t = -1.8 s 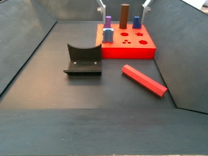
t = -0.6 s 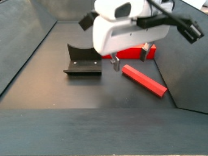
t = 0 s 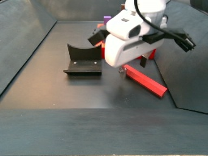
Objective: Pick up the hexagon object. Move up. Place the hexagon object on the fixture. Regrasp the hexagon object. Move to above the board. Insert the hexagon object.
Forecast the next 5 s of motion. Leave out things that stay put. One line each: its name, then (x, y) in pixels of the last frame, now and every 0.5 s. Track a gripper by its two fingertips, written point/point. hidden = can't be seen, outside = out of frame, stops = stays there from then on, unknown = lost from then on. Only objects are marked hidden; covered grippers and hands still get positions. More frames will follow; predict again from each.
red hexagonal peg: (144, 81) (144, 81) (144, 81) (144, 80) (144, 77) (147, 69) (149, 59) (153, 46) (152, 36) (136, 33) (113, 33)
gripper: (124, 77)/(141, 67) (125, 80)/(141, 71) (130, 77)/(138, 73) (129, 76)/(136, 72) (129, 74)/(136, 70) (131, 64)/(139, 61) (132, 56)/(140, 52) (134, 43)/(143, 40) (137, 28)/(147, 25) (120, 28)/(132, 27) (104, 28)/(116, 30)

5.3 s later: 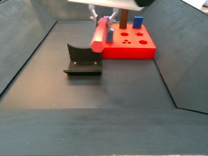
red hexagonal peg: (100, 34) (86, 24) (84, 19) (85, 19) (87, 20) (87, 30) (87, 44) (86, 49) stops
gripper: (95, 29)/(107, 31) (81, 15)/(92, 16) (79, 11)/(90, 12) (79, 10)/(91, 10) (80, 9)/(92, 8) (81, 16)/(92, 16) (81, 34)/(91, 34) (74, 36)/(97, 36) (71, 18)/(96, 19) outside outside

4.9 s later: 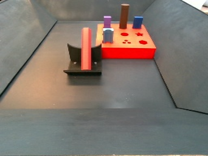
red hexagonal peg: (86, 49) (86, 49) (86, 49) (86, 49) (86, 49) (86, 49) (86, 49) (86, 49) (85, 49) (82, 46) (77, 31)
gripper: outside outside outside outside outside outside outside (69, 15)/(95, 14) (71, 33)/(95, 33) (77, 38)/(88, 38) (72, 21)/(83, 21)

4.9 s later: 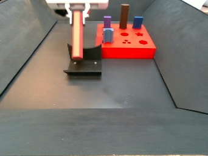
red hexagonal peg: (77, 35) (73, 16) (69, 7) (67, 1) hidden hidden hidden hidden (143, 1) (148, 1) (150, 10)
gripper: (73, 25)/(84, 25) (68, 4)/(81, 4) outside outside outside outside outside outside outside outside outside

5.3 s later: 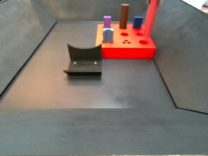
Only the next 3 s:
red hexagonal peg: (151, 15) (156, 24) (152, 23) (148, 23) (146, 22) (147, 23) (148, 25)
gripper: (148, 2)/(158, 4) (153, 12)/(164, 15) (149, 11)/(160, 13) (143, 11)/(153, 13) (142, 11)/(152, 13) (146, 12)/(157, 14) (140, 21)/(151, 23)

